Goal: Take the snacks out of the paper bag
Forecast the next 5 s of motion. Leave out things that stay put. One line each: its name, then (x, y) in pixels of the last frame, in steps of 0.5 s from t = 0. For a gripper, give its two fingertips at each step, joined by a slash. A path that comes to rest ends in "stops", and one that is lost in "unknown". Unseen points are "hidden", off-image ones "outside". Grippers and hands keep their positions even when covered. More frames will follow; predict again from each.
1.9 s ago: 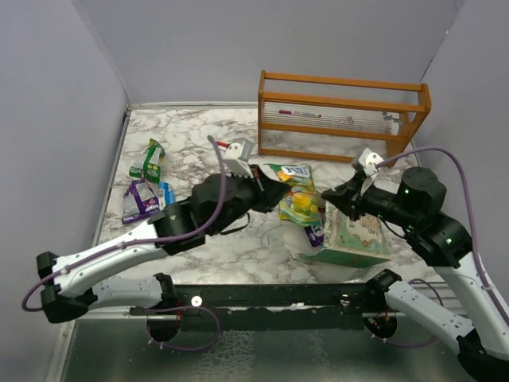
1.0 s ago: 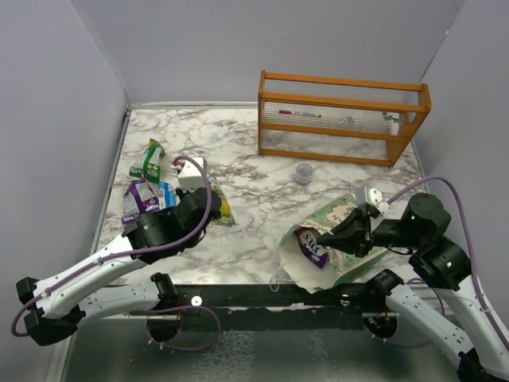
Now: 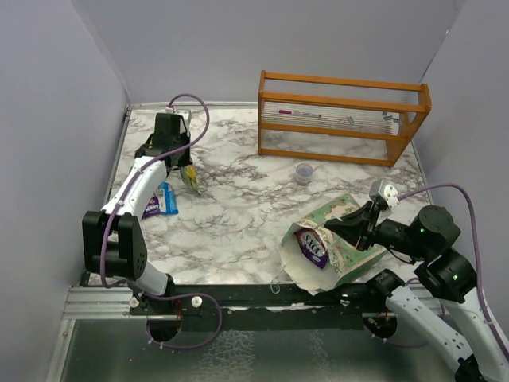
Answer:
green patterned paper bag: (330, 244) (330, 244) (330, 244) (331, 244) (332, 244) (332, 244) (334, 243) (337, 240) (342, 235) stops
yellow-green candy bag: (188, 175) (176, 173) (184, 173) stops
purple Fox's candy bag: (313, 247) (313, 247) (313, 247) (313, 246) (314, 245) (314, 245) (316, 245) (317, 243) (322, 236) (321, 231) (319, 232)
robot's left gripper: (185, 158)/(185, 158) (160, 158)/(170, 158) (174, 160)/(201, 158) (233, 223)/(249, 221) (283, 259)/(299, 263) (299, 257)/(308, 258) (306, 257)/(316, 257) (301, 258)/(316, 255) (314, 242)/(315, 242) (316, 238)/(316, 238) (313, 237)/(313, 237)
robot's right gripper: (325, 223)/(326, 223) (326, 222)/(326, 222) (328, 223)/(328, 222) (330, 217)/(331, 217) (331, 216)/(331, 215) (332, 216)/(332, 215) (332, 216)/(333, 216) (333, 217)/(333, 217) (333, 217)/(334, 216) (336, 215)/(337, 214) (337, 213)/(338, 213)

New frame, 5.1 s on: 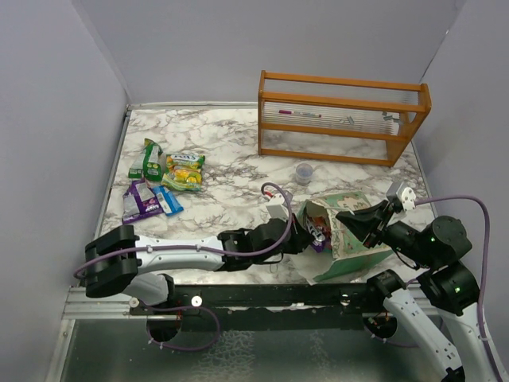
purple Fox's candy bag: (318, 232) (308, 234) (272, 218) (246, 209) (227, 207) (206, 201) (205, 197) (203, 194) (202, 196) (199, 198) (197, 199)
robot's left gripper: (313, 237)/(313, 237) (302, 236)/(302, 236) (267, 223)/(267, 223) (245, 211)/(245, 211) (223, 205)/(224, 205) (202, 198)/(202, 198) (190, 193)/(190, 193) (195, 190)/(195, 190) (186, 197)/(187, 197) (175, 198)/(184, 197) (191, 196)/(210, 193)

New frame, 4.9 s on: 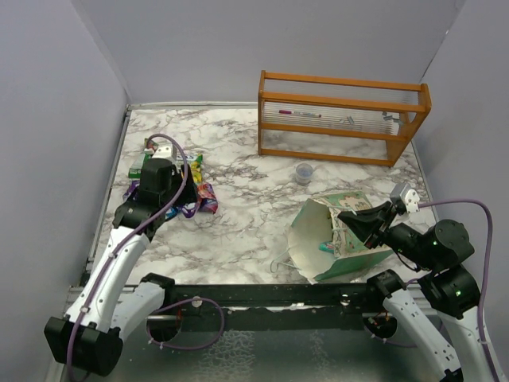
green patterned paper bag: (337, 236) (337, 236) (337, 236) (338, 236) (346, 231) (333, 239) (332, 237) (338, 237) (315, 257) (313, 258) (329, 234)
teal candy bag: (328, 247) (328, 247) (328, 247) (329, 247) (336, 243) hidden hidden (327, 242) (312, 271) (308, 272) (324, 258)
yellow-green candy bag: hidden hidden hidden hidden (344, 221) hidden hidden (336, 225) hidden hidden (322, 228)
robot's left gripper: (179, 191)/(197, 189) (240, 224)/(257, 223) (274, 255)/(293, 259) (300, 247)/(304, 248) (306, 226)/(308, 226) (250, 238)/(269, 237) (241, 238)/(260, 237) (237, 238)/(256, 237) (241, 236)/(261, 236) (251, 237)/(266, 241) (255, 244)/(272, 252)
robot's right gripper: (340, 213)/(340, 212) (339, 213)/(340, 212) (339, 212)/(339, 212) (338, 207)/(339, 207) (338, 187)/(339, 186) (288, 240)/(289, 239) (302, 218)/(302, 218) (317, 198)/(318, 197) (300, 231)/(301, 230) (302, 228)/(302, 227) (321, 191)/(321, 191)

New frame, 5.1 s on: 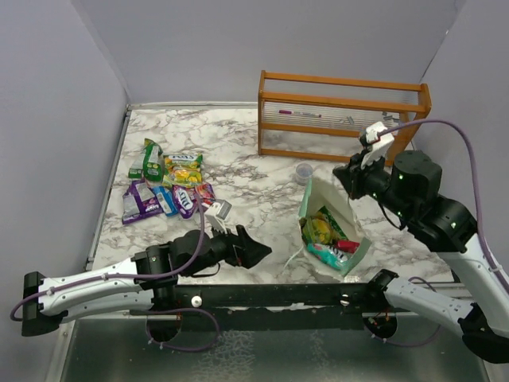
green patterned paper bag: (332, 228) (344, 189) (327, 202) (328, 218) (327, 219) (328, 217) (328, 216) (331, 216) (331, 217) (329, 218) (326, 220)
teal candy bag: (328, 255) (328, 214) (332, 216) (325, 228) (325, 228) (332, 228) (332, 228) (336, 228) (336, 228) hidden hidden
yellow-green candy bag: (322, 228) (333, 193) (324, 193) hidden hidden hidden hidden hidden hidden hidden (317, 220)
red snack packet: (347, 246) (347, 209) hidden hidden hidden hidden hidden hidden hidden hidden hidden
robot's left gripper: (252, 243)/(270, 249) (247, 238)/(264, 244) (238, 241)/(254, 247) (265, 249)/(283, 259) (306, 269)/(324, 294) (315, 246)/(329, 268) (326, 236)/(335, 250) (323, 221)/(333, 235) (321, 216)/(330, 230) (327, 224)/(327, 225) (325, 234)/(325, 234)
robot's right gripper: (335, 170)/(335, 169) (376, 125)/(377, 125) (326, 170)/(327, 170) (321, 208)/(321, 207) (319, 207)/(319, 207) (321, 203)/(321, 203) (322, 205)/(323, 204) (322, 205)/(323, 204) (324, 205)/(324, 204) (324, 206)/(324, 205) (328, 198)/(329, 197)

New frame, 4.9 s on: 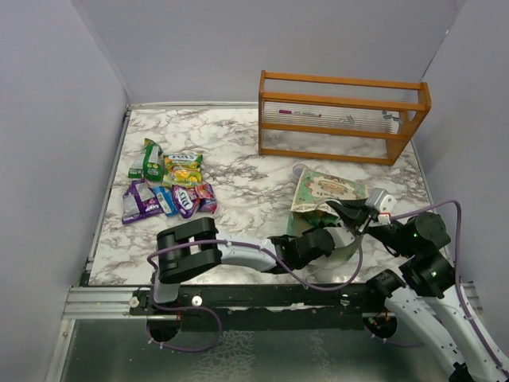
green patterned paper bag: (327, 219) (320, 223) (317, 224) (316, 225) (314, 227) stops
teal candy bag: hidden (326, 236) (330, 244) (328, 251) (310, 247) (259, 230) hidden hidden hidden (212, 228) (212, 228)
robot's left gripper: (326, 230)/(326, 231) (320, 242)/(320, 242) (316, 242)/(316, 242) (316, 245)/(316, 245) (294, 240)/(294, 240) (244, 232)/(245, 232) (219, 234)/(219, 234) (213, 235)/(213, 235) (208, 227)/(208, 227) (213, 224)/(234, 225) (255, 228)/(273, 235)

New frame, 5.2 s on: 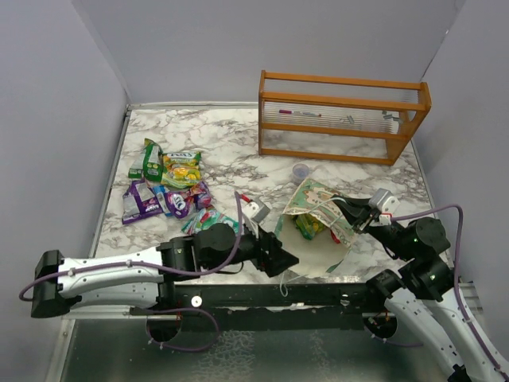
green patterned paper bag: (313, 229) (313, 229) (313, 229) (314, 228) (318, 226) (324, 225) (320, 228) (318, 240) (317, 234) (316, 226) (316, 228)
yellow-green candy bag: (309, 223) (309, 223) hidden hidden hidden hidden hidden hidden (317, 237) (290, 229) (243, 209)
red snack packet: (335, 236) (335, 236) hidden hidden hidden (344, 228) (339, 230) (345, 249) (346, 249) hidden hidden
robot's left gripper: (283, 244)/(298, 259) (311, 247)/(322, 258) (309, 241)/(315, 247) (304, 224)/(313, 232) (301, 215)/(321, 229) (306, 218)/(317, 225) (303, 224)/(304, 225) (310, 248)/(311, 248) (298, 243)/(299, 243) (275, 247)/(275, 247) (226, 230)/(226, 230)

